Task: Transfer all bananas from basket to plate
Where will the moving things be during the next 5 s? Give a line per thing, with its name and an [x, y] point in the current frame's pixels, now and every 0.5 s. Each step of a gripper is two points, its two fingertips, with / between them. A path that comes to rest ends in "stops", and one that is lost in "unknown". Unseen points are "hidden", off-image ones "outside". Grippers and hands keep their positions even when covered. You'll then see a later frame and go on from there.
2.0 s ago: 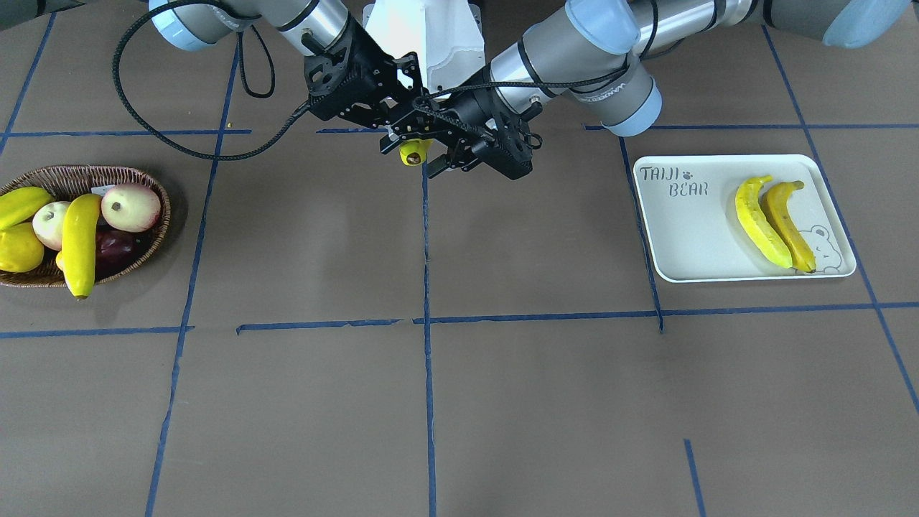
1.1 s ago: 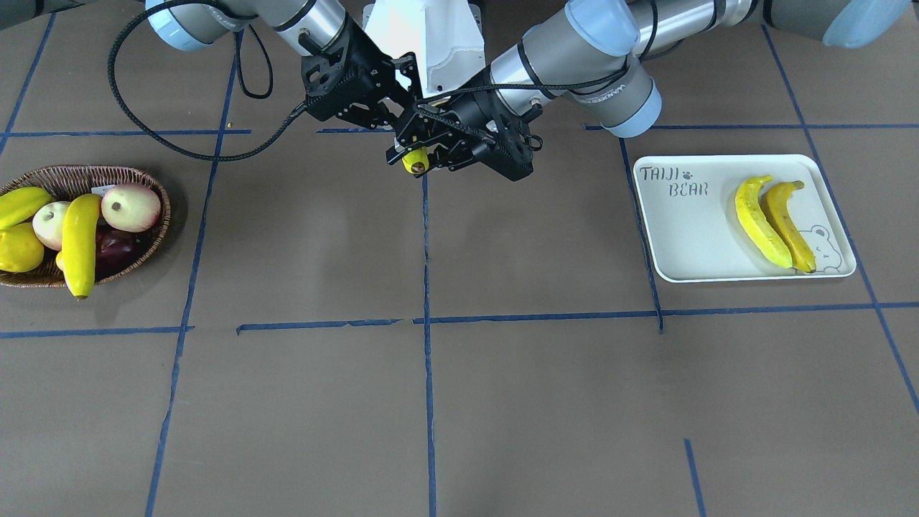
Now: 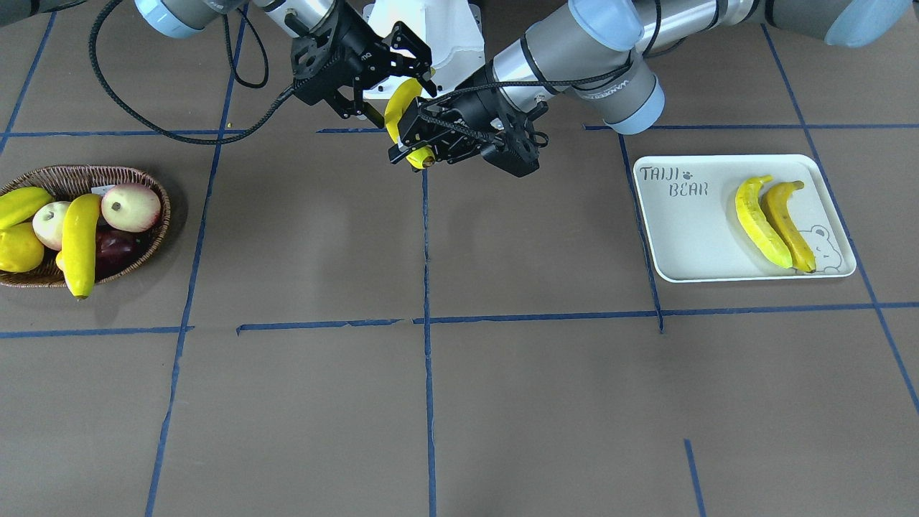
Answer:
yellow banana: [404, 124] [430, 139] [486, 152] [618, 163] [681, 180] [690, 202] [699, 223] stops
robot's left gripper: [410, 167]/[390, 159] [424, 183]/[405, 176] [490, 210]/[472, 207] [649, 220]/[635, 220] [720, 216]/[706, 215] [747, 235]/[732, 234] [778, 240]/[745, 237] [800, 242]/[770, 238] [803, 250]/[772, 243] [803, 255]/[771, 248] [802, 260]/[769, 253]
robot's right gripper: [432, 92]/[385, 122] [415, 78]/[367, 109] [354, 81]/[305, 109] [267, 128]/[216, 150] [223, 158]/[171, 176] [215, 169]/[163, 185] [204, 176]/[151, 191] [148, 186]/[93, 201] [102, 191]/[45, 202] [109, 214]/[50, 219] [114, 216]/[57, 222]

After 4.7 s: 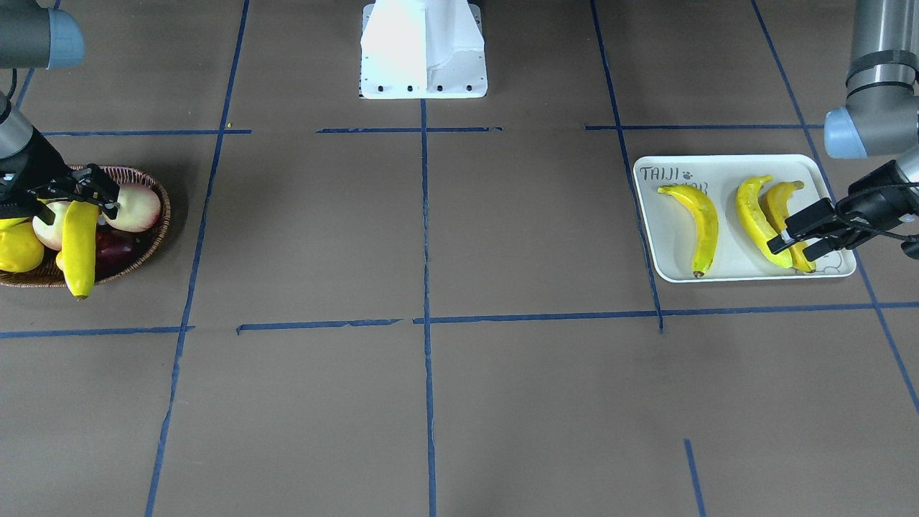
yellow banana: [80, 243] [81, 244] [81, 241] [77, 230] [141, 216] [218, 200] [291, 180] [364, 159] [380, 155] [388, 161] [398, 171]
robot's left gripper: [803, 257]/[770, 250] [801, 261]/[768, 254] [801, 262]/[768, 255] [782, 269]/[749, 262] [702, 285]/[667, 284] [623, 271]/[590, 272] [507, 210]/[474, 208] [435, 178]/[398, 170] [406, 169]/[368, 160] [384, 171]/[351, 164] [378, 181]/[362, 178]
robot's right gripper: [115, 216]/[58, 221] [112, 218]/[56, 223] [97, 223]/[71, 226] [89, 205]/[66, 210] [155, 188]/[133, 196] [289, 159]/[270, 169] [362, 139]/[344, 150] [384, 125]/[367, 137] [388, 122]/[371, 134] [388, 122]/[371, 135] [391, 113]/[363, 135]

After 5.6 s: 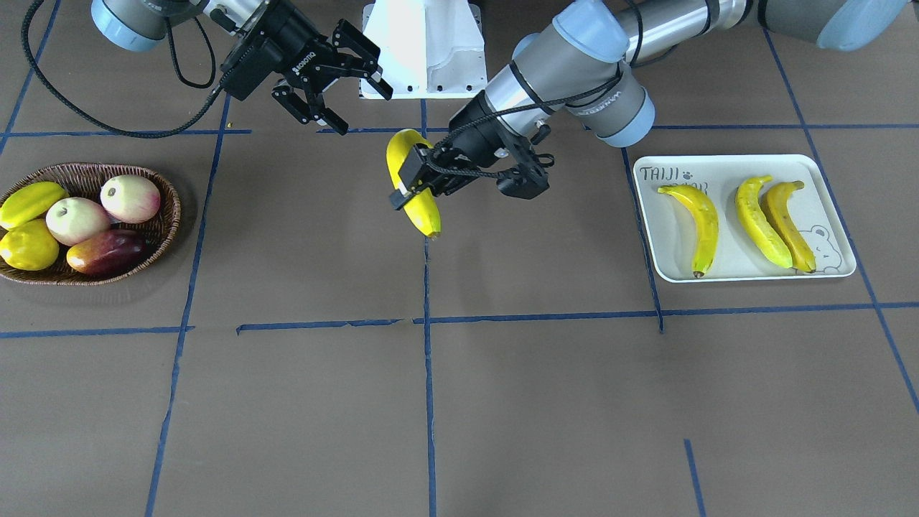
yellow banana: [411, 182] [547, 189] [684, 196] [729, 201] stops
robot's left gripper: [471, 236]/[457, 239] [632, 250]/[620, 254] [715, 226]/[702, 229] [738, 213]/[717, 219] [767, 219]/[733, 228] [836, 242]/[792, 247] outside/[893, 237] outside outside stops
robot's right gripper: [375, 100]/[334, 132] [307, 130]/[265, 156] [259, 158]/[215, 179] [229, 171]/[184, 189] [169, 185]/[118, 200] [54, 196]/outside outside outside outside outside outside

